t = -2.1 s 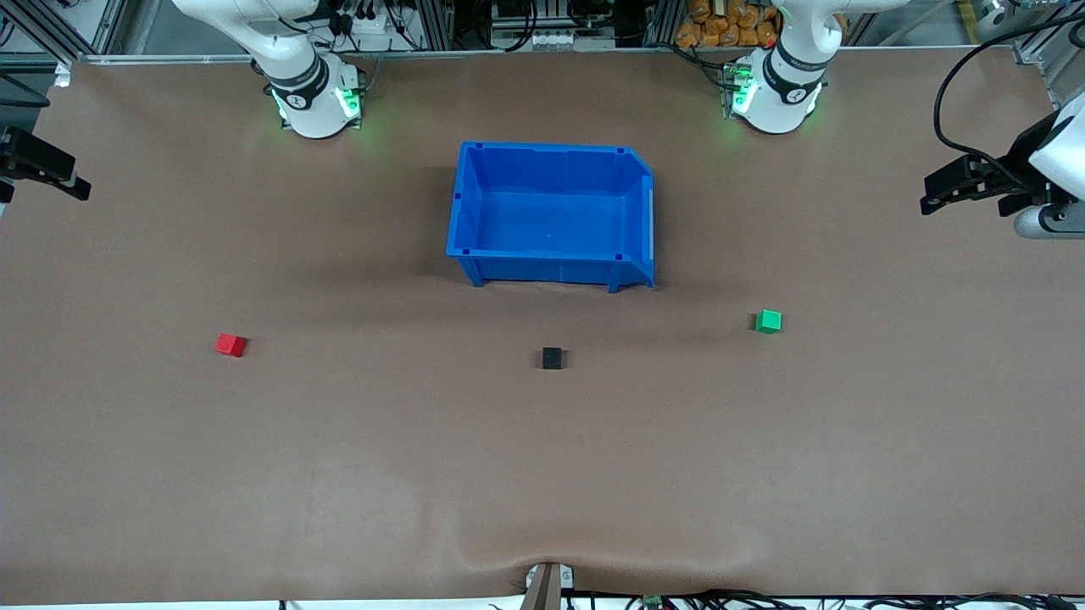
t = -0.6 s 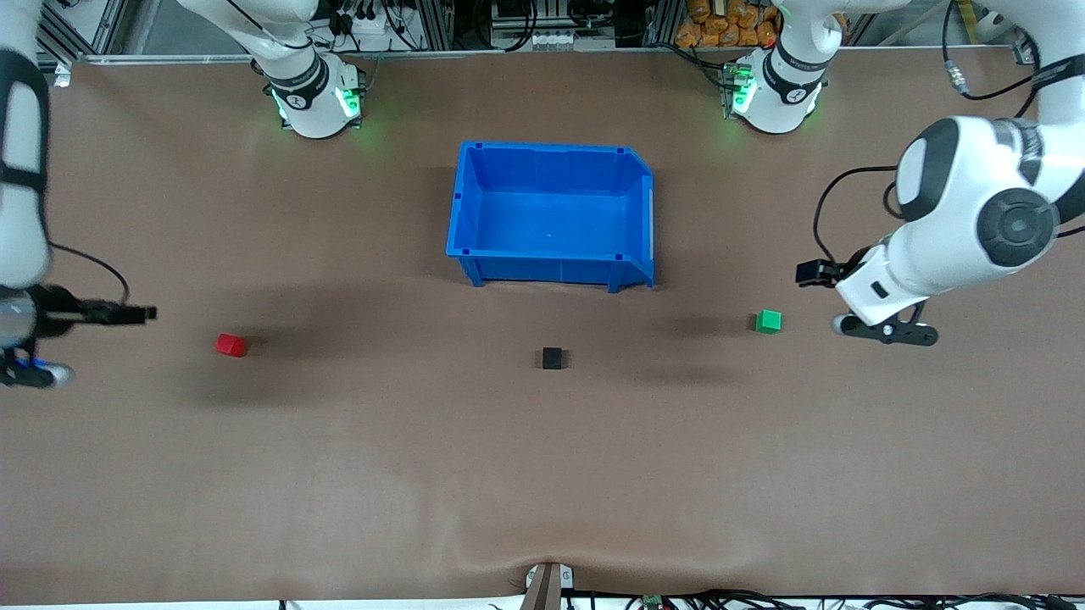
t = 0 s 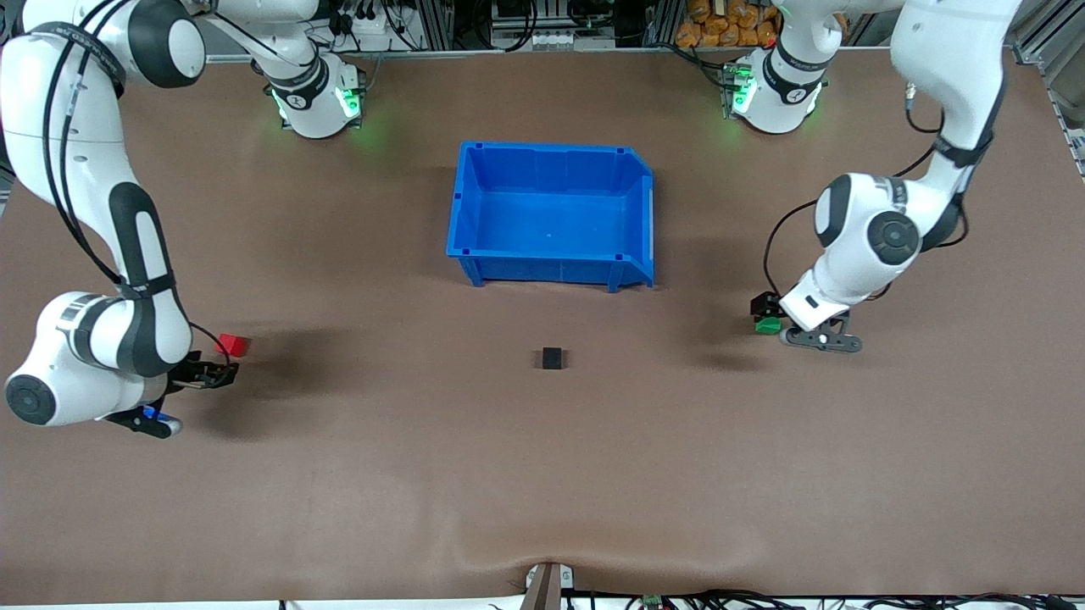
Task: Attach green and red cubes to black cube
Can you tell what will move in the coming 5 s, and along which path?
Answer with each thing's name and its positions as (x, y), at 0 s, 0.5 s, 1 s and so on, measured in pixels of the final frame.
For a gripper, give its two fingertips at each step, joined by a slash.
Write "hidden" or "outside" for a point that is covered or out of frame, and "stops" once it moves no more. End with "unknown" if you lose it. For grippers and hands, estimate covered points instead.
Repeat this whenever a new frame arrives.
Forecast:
red cube: (231, 346) (231, 346) (255, 356) (345, 382) (441, 390) (498, 375) (522, 359) stops
green cube: (768, 320) (768, 320) (768, 320) (767, 320) (760, 326) (744, 340) (703, 352) (673, 348) (640, 355) (612, 360) (594, 358)
robot's left gripper: (761, 322)/(806, 328) (746, 331)/(789, 337) (748, 334)/(790, 340) (756, 330)/(774, 330) (763, 339)/(780, 334) (745, 352)/(758, 339) (707, 362)/(714, 345) (678, 353)/(681, 334) (641, 362)/(641, 343) (609, 367)/(605, 348) (597, 357)/(594, 339)
robot's right gripper: (196, 355)/(232, 367) (211, 348)/(238, 357) (234, 352)/(249, 359) (348, 381)/(355, 399) (457, 389)/(457, 410) (496, 368)/(498, 387) (518, 350)/(521, 368) (525, 352)/(527, 370) (530, 346)/(533, 380) (461, 350)/(467, 398) (317, 397)/(332, 448)

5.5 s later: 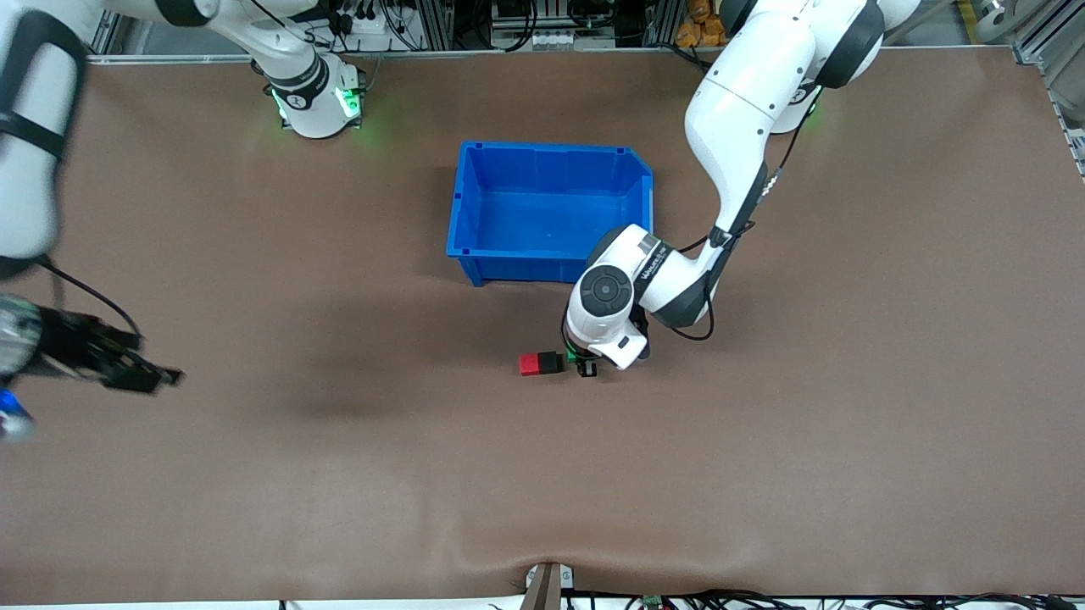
robot's left gripper: (582, 357)/(580, 339) (579, 368)/(577, 350) (571, 370)/(569, 352) (570, 385)/(567, 350) (583, 403)/(588, 358) (699, 436)/(709, 384) (817, 398)/(840, 348) (887, 314)/(932, 281) (883, 255)/(950, 250) (898, 226)/(971, 231) (894, 224)/(966, 230)
robot's right gripper: (142, 344)/(179, 378) outside/(59, 239) outside/(63, 211) outside/(55, 192) outside/(48, 159) outside/(45, 155) outside/(54, 155) outside/(56, 156) (17, 188)/(86, 193) (48, 221)/(113, 226) (70, 222)/(131, 226)

